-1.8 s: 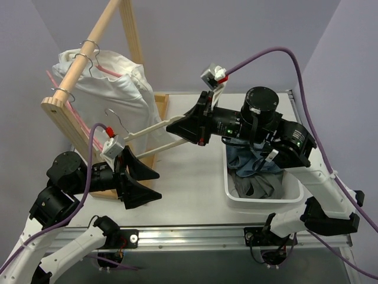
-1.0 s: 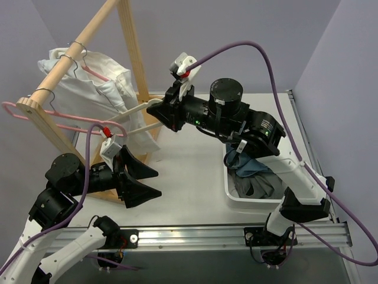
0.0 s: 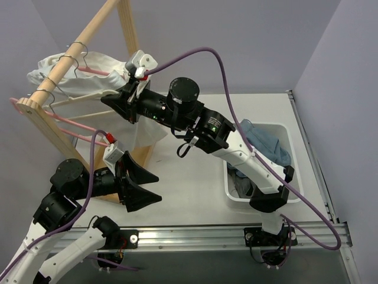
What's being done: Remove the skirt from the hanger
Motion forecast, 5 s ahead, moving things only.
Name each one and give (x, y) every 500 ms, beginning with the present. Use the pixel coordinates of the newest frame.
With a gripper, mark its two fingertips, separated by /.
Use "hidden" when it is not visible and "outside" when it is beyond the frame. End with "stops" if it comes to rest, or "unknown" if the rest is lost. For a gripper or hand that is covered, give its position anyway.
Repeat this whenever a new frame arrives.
cream hanger: (77, 105) (67, 106) (69, 106) (75, 107) (75, 107) (69, 109) stops
cream hanger: (80, 83) (80, 83) (81, 83) (81, 83) (81, 83) (81, 80) (79, 82) (95, 83) (140, 91) (179, 112) (191, 124)
pale blue-white skirt: (94, 106) (94, 106) (94, 106) (94, 106) (94, 106) (93, 104) (93, 105) (107, 106) (151, 113) (184, 133) (193, 146)
robot's left gripper: (159, 178)/(162, 197) (160, 179)/(162, 198) (162, 183)/(164, 201) (162, 183)/(164, 202) (162, 183)/(164, 202) (163, 183)/(165, 202) (164, 183)/(166, 201) (169, 174)/(171, 191) (188, 141)/(185, 156) (187, 109)/(194, 122) (182, 99)/(194, 111)
robot's right gripper: (102, 98)/(102, 98) (96, 110)/(113, 89) (118, 74)/(134, 61) (114, 84)/(128, 72) (113, 93)/(122, 84) (112, 94)/(112, 94) (110, 94)/(111, 93) (126, 89)/(127, 89) (172, 102)/(172, 101) (204, 129)/(205, 128) (214, 137)/(214, 136)

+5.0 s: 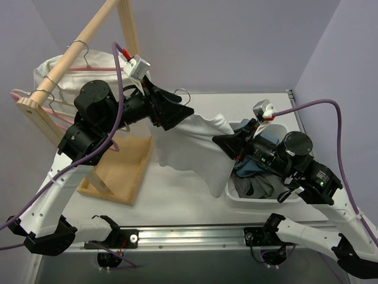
cream hanger: (191, 124) (191, 127) (187, 127) (188, 127) (192, 128) (197, 130) (205, 124) (206, 136) (203, 152) (200, 160) (196, 166)
pale blue-white skirt: (194, 147) (195, 148) (190, 149) (191, 150) (197, 151) (203, 153) (196, 147) (211, 140) (250, 135) (266, 142) (247, 174)
robot's left gripper: (182, 98)/(194, 110) (183, 96)/(196, 106) (194, 101)/(194, 101) (195, 102)/(195, 102) (195, 101)/(196, 101) (197, 97)/(197, 97) (197, 89)/(197, 89) (210, 89)/(210, 89) (199, 109)/(199, 109) (206, 120)/(206, 120) (206, 130)/(206, 130)
robot's right gripper: (214, 137)/(214, 136) (216, 140)/(216, 140) (207, 142)/(214, 135) (208, 128)/(211, 125) (228, 132)/(228, 132) (245, 154)/(245, 154) (244, 167)/(244, 167) (208, 131)/(208, 131) (301, 67)/(301, 67) (265, 105)/(265, 105) (259, 146)/(260, 146)

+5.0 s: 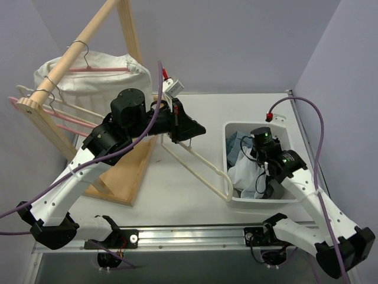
cream hanger: (196, 166) (191, 160) (190, 152) (191, 148) (189, 139) (185, 123) (154, 130) (141, 129) (130, 125) (118, 104) (105, 88)
off-white pleated skirt: (103, 97) (103, 97) (103, 97) (103, 97) (103, 97) (104, 97) (99, 98) (106, 99) (104, 100) (111, 99) (106, 99)
robot's left gripper: (206, 130)/(206, 130) (202, 126)/(202, 126) (202, 120)/(203, 120) (205, 117)/(205, 117) (195, 116)/(210, 130) (150, 150)/(157, 178) (156, 165)/(164, 188) (152, 173)/(160, 197) (152, 179)/(160, 202) (154, 182)/(161, 204) (153, 183)/(160, 206)
robot's right gripper: (259, 146)/(260, 146) (245, 125)/(267, 128) (230, 164)/(240, 156) (230, 167)/(233, 164) (228, 158)/(228, 158) (223, 144)/(223, 144) (179, 161)/(179, 161) (158, 123)/(158, 123) (144, 110)/(144, 110) (137, 91)/(137, 91) (121, 78)/(121, 78)

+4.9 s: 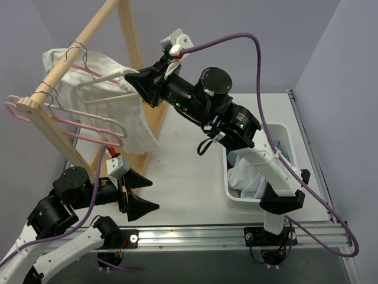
cream hanger: (106, 88) (94, 94) (87, 104) (85, 109) stops
pink hanger: (89, 72) (91, 72) (90, 72) (91, 72) (89, 73) (89, 73) (89, 73) (89, 72) (90, 70) (89, 66) (92, 64)
robot's left gripper: (154, 183)/(160, 205) (152, 184)/(158, 206) (153, 184)/(160, 206) (155, 185)/(161, 207) (155, 186)/(161, 208) (156, 187)/(162, 208) (156, 187)/(162, 208) (157, 187)/(162, 209) (156, 188)/(162, 210) (159, 188)/(164, 208) (165, 182)/(168, 203)
robot's right gripper: (125, 76)/(125, 76) (108, 89)/(108, 89) (106, 112)/(123, 95) (135, 71)/(156, 58) (116, 93)/(135, 74) (98, 111)/(117, 87) (97, 105)/(118, 81) (92, 105)/(113, 83) (96, 102)/(110, 89) (110, 84)/(111, 83) (110, 82)/(111, 82)

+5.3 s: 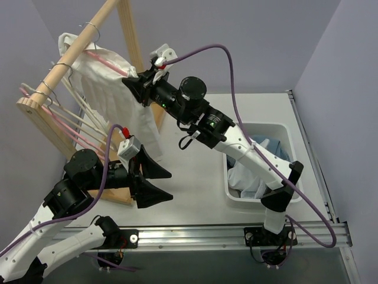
pink hanger: (100, 62) (147, 87) (194, 106) (194, 127) (193, 129) (192, 128) (192, 128) (193, 128) (193, 128) (196, 129) (199, 129)
off-white pleated skirt: (116, 96) (156, 119) (206, 139) (200, 165) (200, 166) (201, 166) (203, 163) (203, 162) (203, 162) (207, 164) (209, 164)
robot's left gripper: (173, 175)/(174, 196) (187, 151)/(188, 171) (184, 104)/(197, 117) (192, 100)/(205, 110) (188, 99)/(201, 109) (199, 105)/(200, 105) (198, 102)/(198, 102) (199, 102)/(199, 102) (199, 102)/(199, 102) (204, 104)/(205, 104) (203, 102)/(204, 102)
robot's right gripper: (123, 78)/(124, 77) (163, 98)/(164, 98) (214, 121)/(214, 120) (214, 140)/(214, 139) (216, 142)/(216, 141) (215, 142)/(215, 141) (228, 135)/(232, 131) (230, 138)/(237, 132) (218, 133)/(220, 131) (229, 133)/(230, 132) (232, 131)/(232, 131)

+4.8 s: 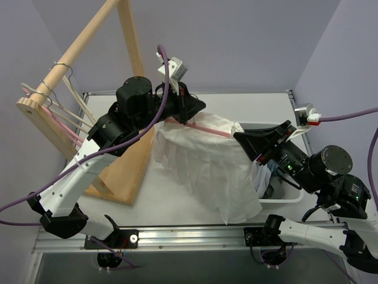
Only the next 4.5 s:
pink hanger: (198, 129) (199, 128) (214, 129) (200, 109) (195, 103) (215, 102) (211, 99) (194, 118) (199, 139) (203, 150)
off-white pleated skirt: (209, 164) (209, 163) (221, 162) (209, 142) (204, 136) (222, 143) (230, 145) (229, 144) (259, 126) (293, 130)
robot's left gripper: (204, 103)/(205, 103) (203, 101)/(203, 101) (221, 101)/(221, 101) (198, 82)/(198, 82) (191, 76)/(191, 76) (192, 76)/(192, 76) (199, 69)/(199, 69) (188, 74)/(188, 74) (183, 104)/(183, 104) (198, 116)/(198, 116)
robot's right gripper: (233, 132)/(236, 131) (235, 132)/(235, 132) (256, 140)/(256, 139) (247, 147)/(260, 141) (236, 144)/(258, 135) (249, 137)/(249, 137) (267, 145)/(267, 145) (230, 120)/(230, 120) (288, 75)/(288, 75) (337, 80)/(337, 80)

